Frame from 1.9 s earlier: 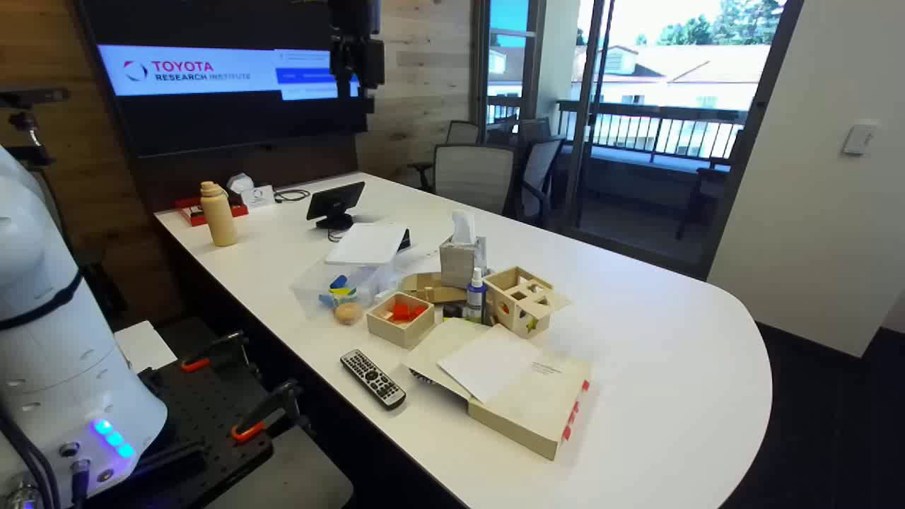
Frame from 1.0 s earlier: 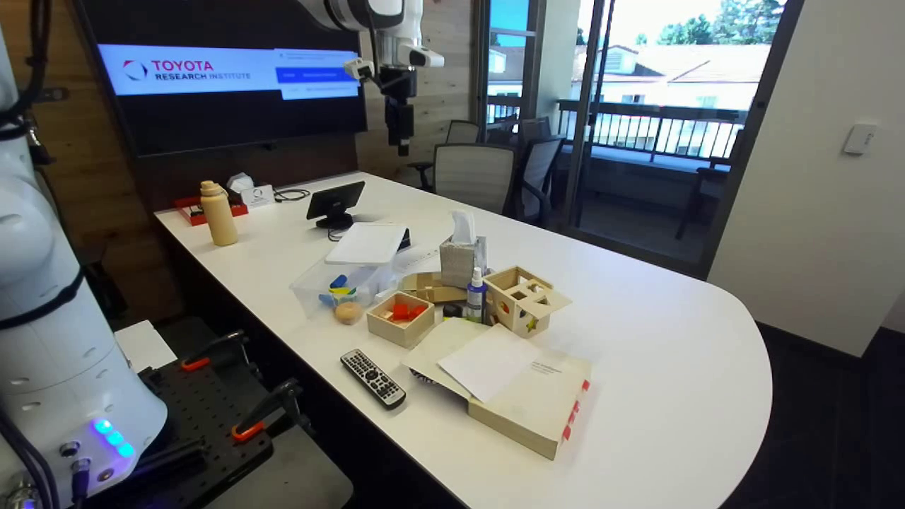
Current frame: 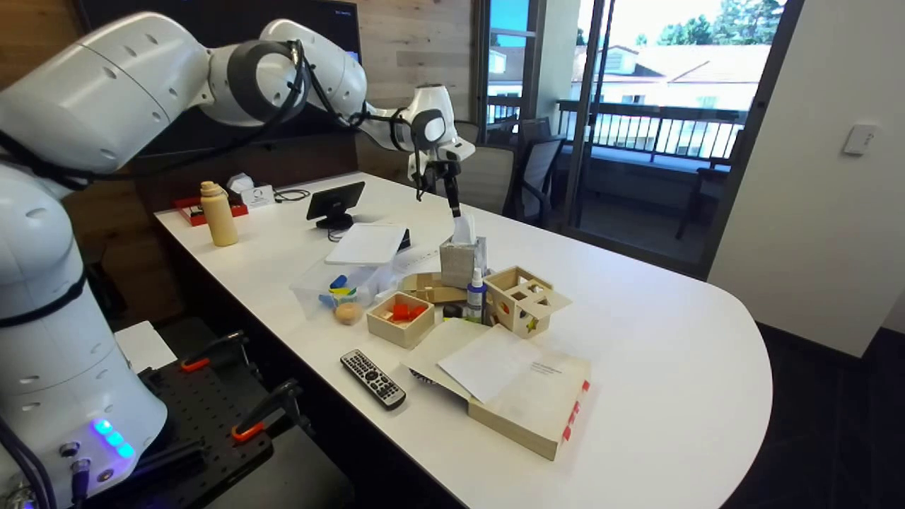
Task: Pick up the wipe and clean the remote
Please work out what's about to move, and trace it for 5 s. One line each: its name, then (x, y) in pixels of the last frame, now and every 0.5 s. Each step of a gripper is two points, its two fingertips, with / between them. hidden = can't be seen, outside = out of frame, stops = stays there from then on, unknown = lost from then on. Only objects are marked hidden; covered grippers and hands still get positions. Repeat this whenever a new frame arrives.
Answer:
white wipe: (464, 229) (465, 225) (466, 220) (467, 215) (472, 184) (473, 187) (457, 205) (435, 224) (410, 247) (378, 285) (345, 322)
gripper: (457, 215)/(455, 201) (466, 225)/(466, 216) (468, 218)/(468, 218) (467, 194)/(467, 194) (474, 155)/(474, 155) (479, 153)/(479, 152) (453, 180)/(453, 180) (431, 201)/(431, 201) (416, 224)/(416, 224) (363, 258)/(364, 258) (306, 313)/(307, 313)

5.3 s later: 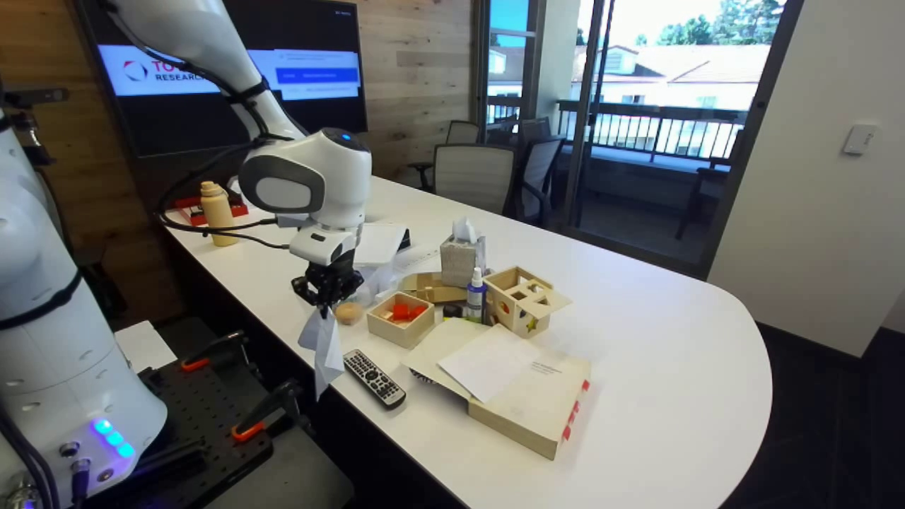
white wipe: (324, 346) (342, 352) (351, 356) (349, 358) (344, 366) (350, 378) (360, 390) (367, 389) (373, 379) (374, 369) (371, 359)
gripper: (326, 316)/(327, 316) (358, 315)/(358, 315) (361, 331)/(362, 331) (361, 331)/(361, 331) (355, 343)/(355, 343) (371, 360)/(371, 360) (381, 370)/(381, 370) (393, 380)/(393, 380) (397, 356)/(397, 356) (385, 343)/(386, 343) (375, 336)/(376, 336)

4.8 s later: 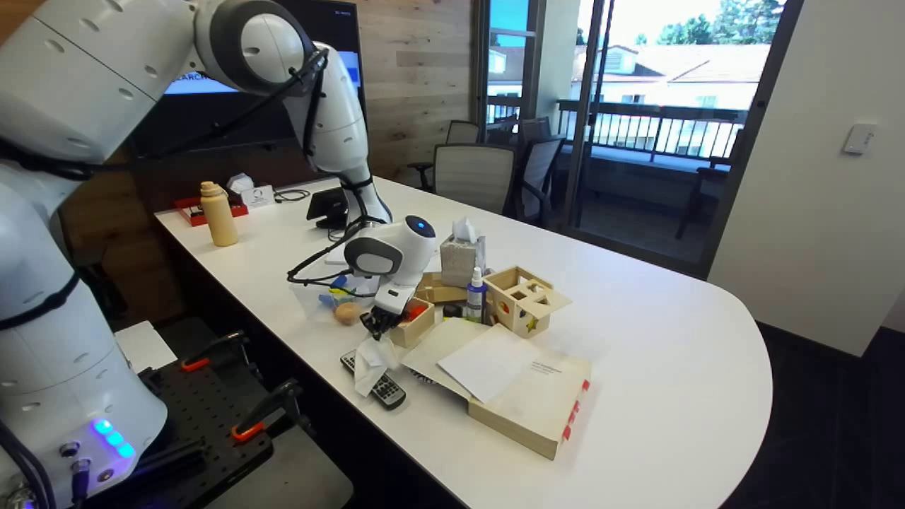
white wipe: (371, 363) (364, 359) (349, 366) (344, 379) (351, 390) (363, 405) (377, 411) (382, 398) (373, 381) (368, 363) (396, 307)
gripper: (378, 339)/(378, 339) (368, 330)/(368, 330) (351, 340)/(351, 340) (360, 356)/(361, 356) (369, 374)/(370, 374) (380, 392)/(381, 392) (394, 391)/(394, 391) (388, 372)/(388, 372) (375, 356)/(375, 355) (379, 338)/(379, 338) (407, 277)/(407, 277)

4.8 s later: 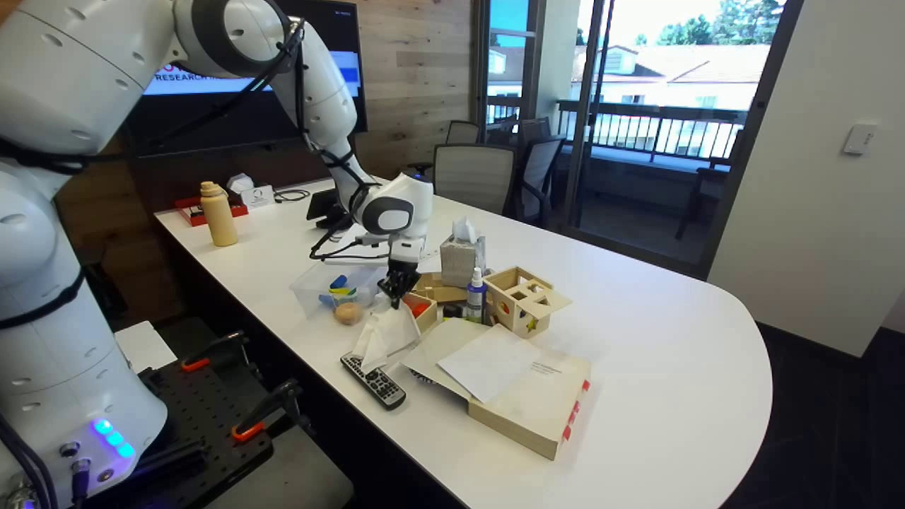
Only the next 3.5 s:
white wipe: (385, 335) (411, 270) (402, 264) (394, 276) stops
gripper: (397, 306)/(397, 306) (412, 240)/(412, 239) (398, 243)/(398, 243) (389, 276)/(389, 275) (388, 285)/(389, 283) (390, 260)/(396, 249) (397, 221)/(403, 206) (423, 214)/(431, 198)

